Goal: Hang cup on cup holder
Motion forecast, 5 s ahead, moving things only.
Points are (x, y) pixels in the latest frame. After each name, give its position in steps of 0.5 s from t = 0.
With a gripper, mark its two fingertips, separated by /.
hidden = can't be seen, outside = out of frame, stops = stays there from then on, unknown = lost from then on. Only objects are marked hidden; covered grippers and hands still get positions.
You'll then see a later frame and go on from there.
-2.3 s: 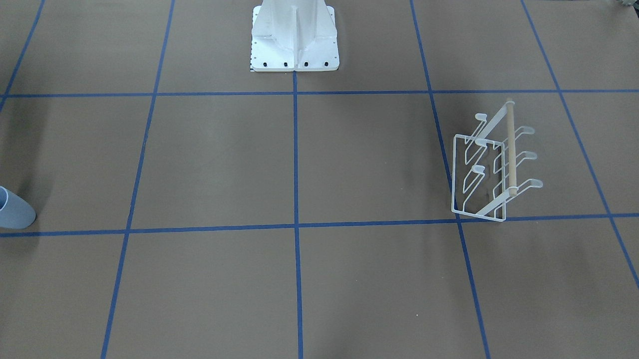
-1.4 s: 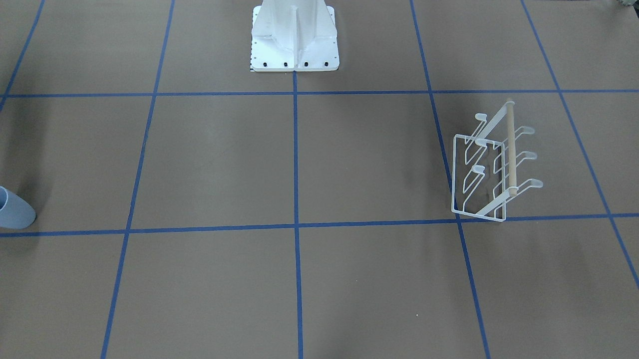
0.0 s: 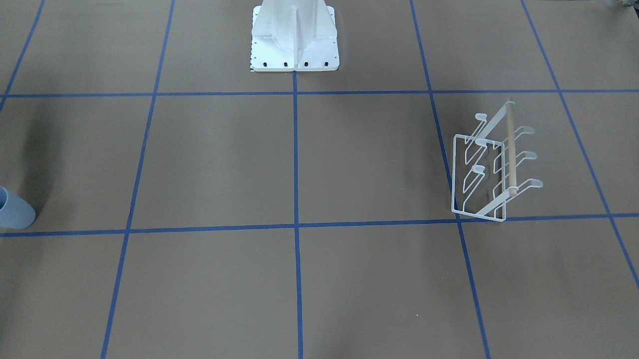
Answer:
light blue cup: (12, 208) (12, 208) (12, 208) (15, 204) (21, 197) (63, 177) (128, 149) (203, 102) (277, 54) hidden hidden
robot's left gripper: outside outside outside outside outside outside (637, 176)/(602, 170) (591, 161)/(572, 147) (501, 117)/(500, 95) (389, 45)/(386, 12) (348, 3)/outside
robot's right gripper: (4, 197)/outside (17, 203)/outside (24, 202)/outside (18, 206)/(12, 209) (8, 201)/(6, 202) (63, 185)/(62, 186) (155, 152)/(154, 153) (246, 111)/(245, 113) (263, 50)/(263, 52) (284, 11)/(284, 13) outside

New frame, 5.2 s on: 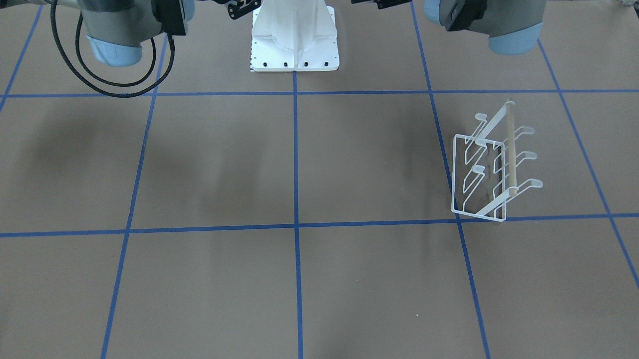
light blue cup: hidden hidden hidden hidden hidden hidden hidden hidden (328, 2) (380, 46) (428, 83)
robot's left gripper: (344, 0)/outside outside outside outside outside outside outside outside (345, 4)/outside (390, 57)/(379, 36) (459, 82)/(440, 66)
robot's right gripper: outside outside outside outside outside outside outside/(288, 5) outside/(273, 19) (221, 19)/(221, 61) (121, 129)/(105, 160) (23, 208)/outside

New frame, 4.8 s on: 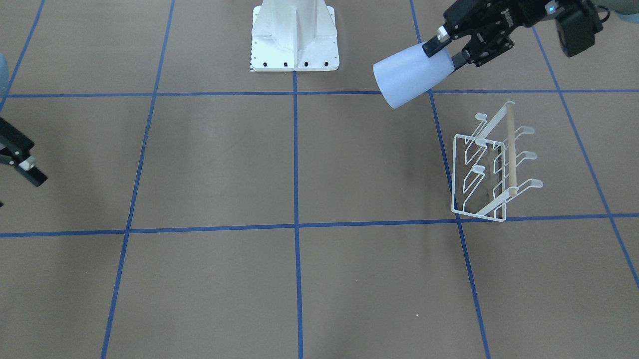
light blue cup: (412, 75) (457, 98) (476, 107) (492, 113) (483, 131) (482, 150) (482, 165) (486, 168) (486, 171) (474, 177) (466, 181)
robot's left gripper: (437, 75)/(420, 58) (485, 95)/(462, 80) (516, 104)/(484, 96) (515, 113)/(479, 109) (509, 137)/(475, 133) (506, 158)/(472, 153) (510, 161)/(476, 155) (516, 163)/(482, 157) (515, 169)/(482, 164) (530, 167)/(484, 160) (580, 161)/(530, 156)
robot's right gripper: (59, 188)/(22, 211) outside outside outside outside outside outside outside outside stops

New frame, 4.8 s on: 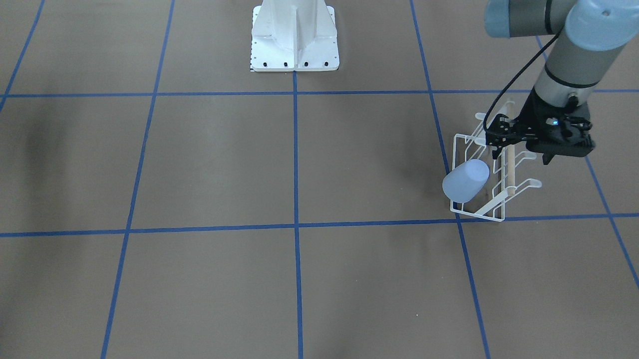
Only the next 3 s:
robot's left gripper: (549, 164)/(501, 158) outside/(608, 144) outside outside stops

